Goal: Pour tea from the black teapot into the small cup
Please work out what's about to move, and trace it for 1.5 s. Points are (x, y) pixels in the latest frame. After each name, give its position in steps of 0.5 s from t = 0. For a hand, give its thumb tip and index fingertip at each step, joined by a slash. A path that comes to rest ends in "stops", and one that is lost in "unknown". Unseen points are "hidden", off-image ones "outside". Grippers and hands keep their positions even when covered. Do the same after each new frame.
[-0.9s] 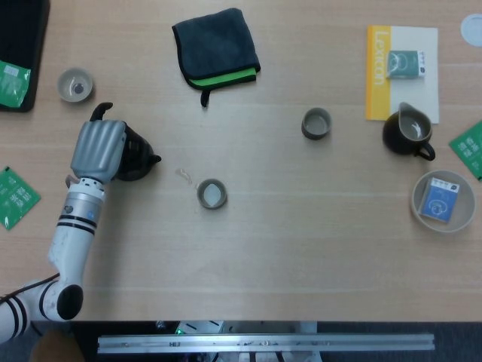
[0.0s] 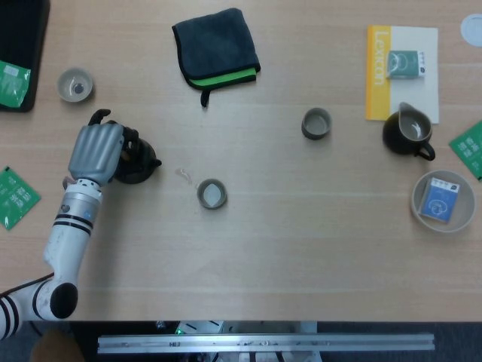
five-fingered robot hand: (133, 139)/(136, 137) (139, 137)/(144, 135) (142, 130)/(144, 110) (68, 135)/(74, 110)

